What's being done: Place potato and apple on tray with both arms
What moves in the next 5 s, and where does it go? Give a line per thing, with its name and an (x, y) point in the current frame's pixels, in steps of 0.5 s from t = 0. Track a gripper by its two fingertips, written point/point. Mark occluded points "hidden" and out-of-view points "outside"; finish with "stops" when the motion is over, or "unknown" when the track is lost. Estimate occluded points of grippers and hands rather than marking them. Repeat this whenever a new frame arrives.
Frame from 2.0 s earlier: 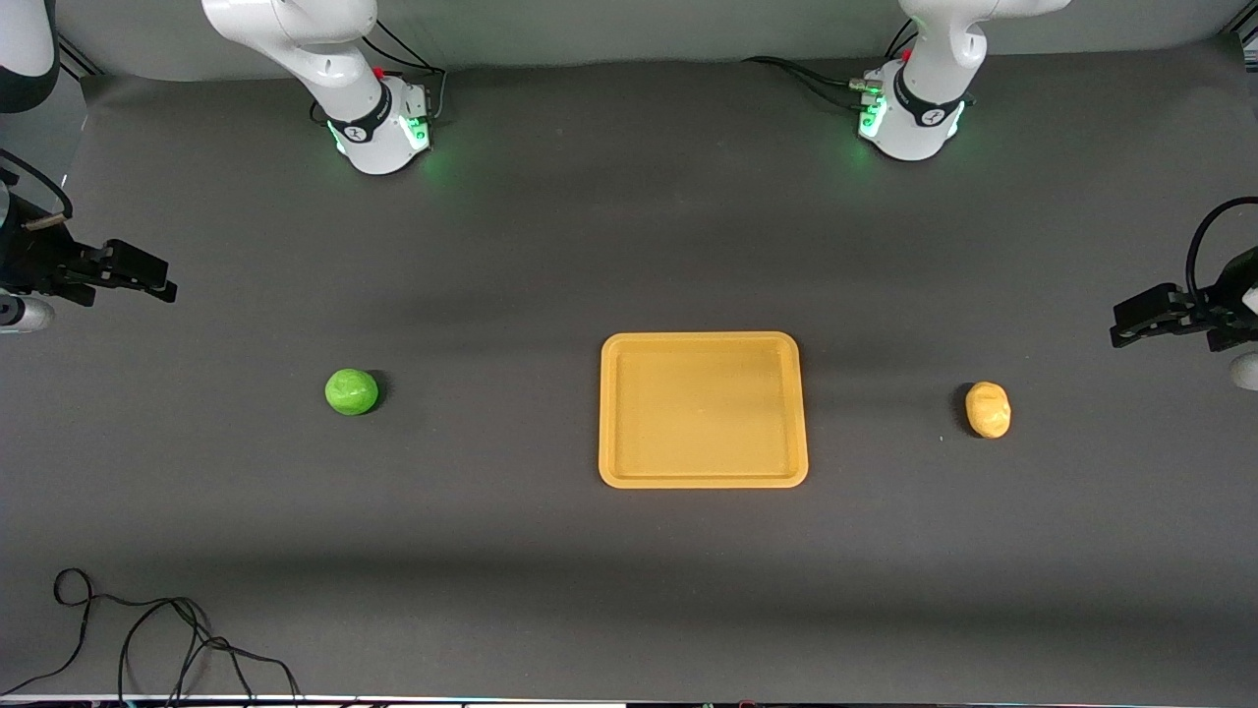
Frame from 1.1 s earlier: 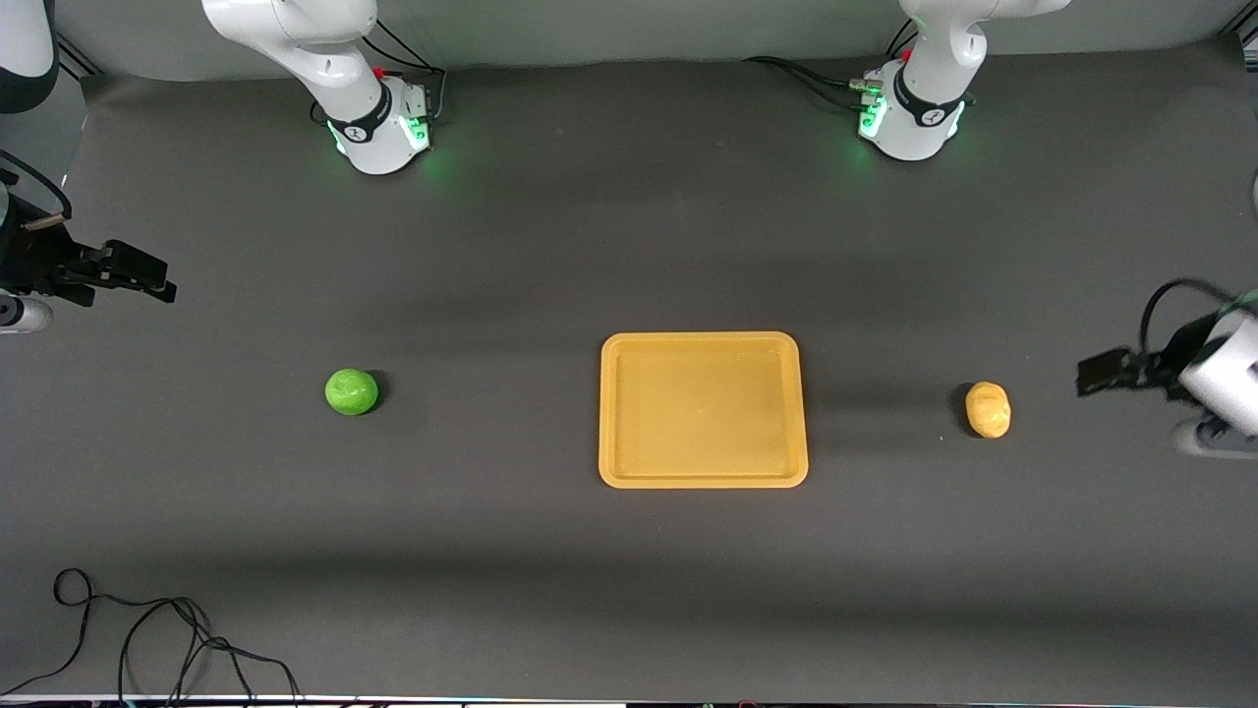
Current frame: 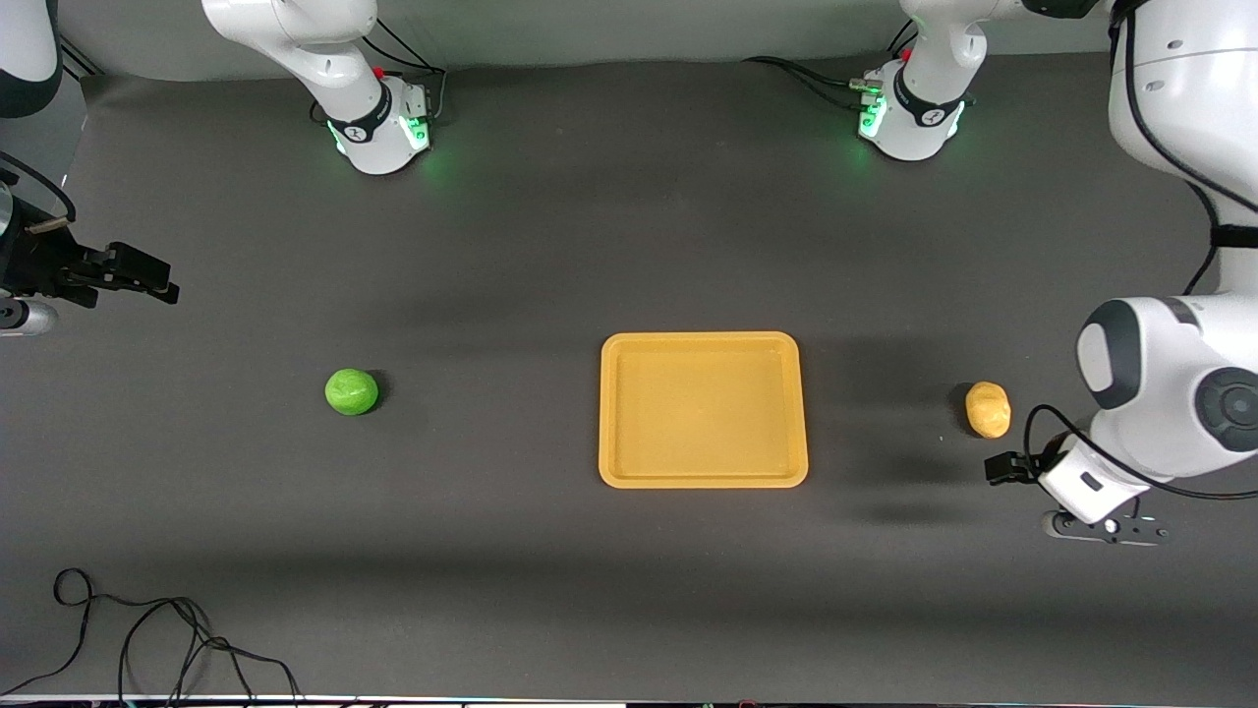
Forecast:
yellow potato: (989, 409) (989, 409) (989, 409) (989, 409) (989, 409) (982, 409) (881, 394) (786, 407) (762, 411) stops
robot's left gripper: (995, 479)/(1058, 483) (987, 472)/(1046, 475) (969, 453)/(1024, 455) (971, 428)/(1025, 433) (968, 421)/(1018, 426) (965, 422)/(1000, 426) (872, 413)/(909, 412) (766, 416)/(801, 410) (748, 428)/(781, 421) (740, 428)/(780, 420) (744, 435)/(794, 424)
robot's right gripper: (99, 300)/(173, 296) (99, 300)/(173, 296) (102, 300)/(176, 297) (104, 301)/(177, 297) (105, 302)/(178, 298) (105, 302)/(179, 298) (105, 302)/(179, 298) (106, 302)/(179, 299) (106, 302)/(179, 299) (108, 304)/(181, 300) (162, 345)/(234, 337)

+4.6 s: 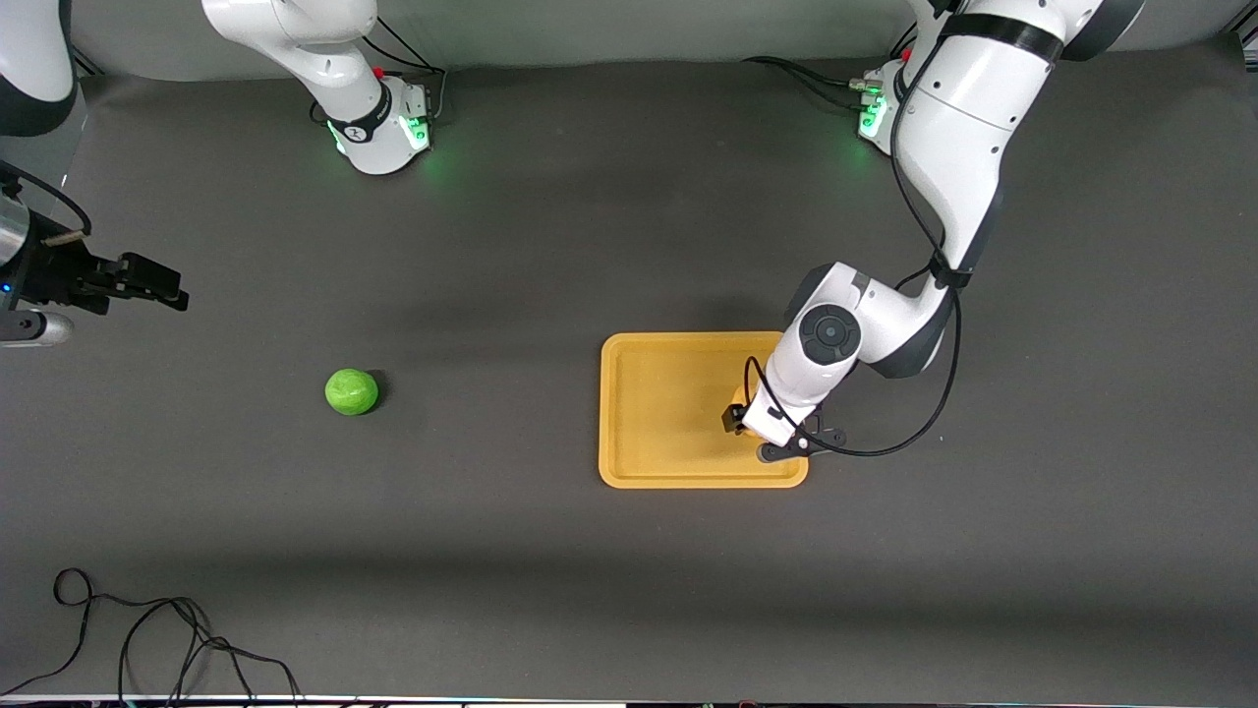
green apple: (352, 391) (352, 391) (352, 391) (352, 391) (351, 391) (351, 391) (350, 391) (314, 385) (351, 380) (544, 370) hidden
robot's left gripper: (738, 430)/(783, 420) (747, 435)/(797, 423) (862, 415)/(930, 408) (1074, 370)/(1154, 374) (1123, 333)/(1207, 340) (1126, 329)/(1209, 336) (1153, 329)/(1240, 334) stops
robot's right gripper: (110, 306)/(182, 303) (170, 352)/(240, 343) (242, 384)/(302, 378) (287, 397)/(341, 391) (308, 398)/(360, 392) (323, 398)/(372, 392) (327, 395)/(368, 391) (273, 386)/(320, 381) (313, 387)/(370, 380) (553, 367)/(607, 372) (653, 371)/(700, 374)

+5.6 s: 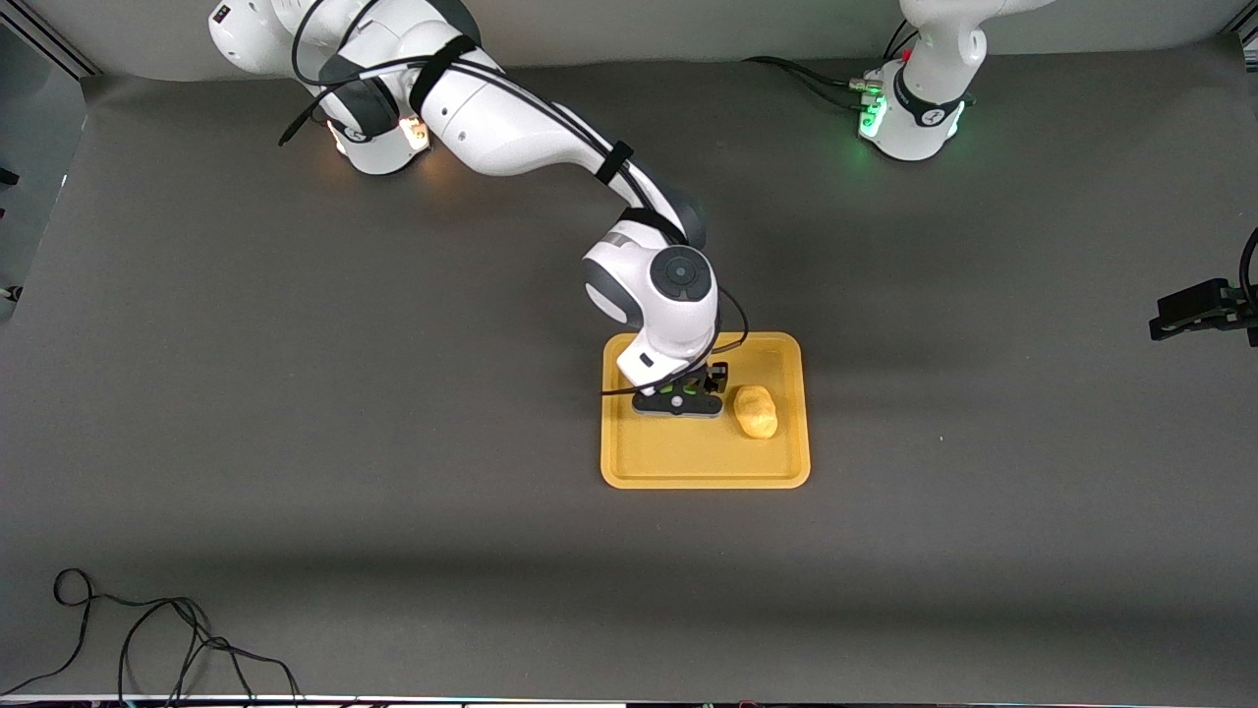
robot's right gripper: (656, 394)/(699, 396) (652, 406)/(695, 408) (644, 409)/(696, 412) (639, 407)/(694, 411) (550, 414)/(616, 420) (374, 410)/(449, 407) (212, 384)/(288, 372) (140, 345)/(214, 340) (86, 330)/(160, 328) (86, 329)/(159, 329) (92, 317)/(164, 318)

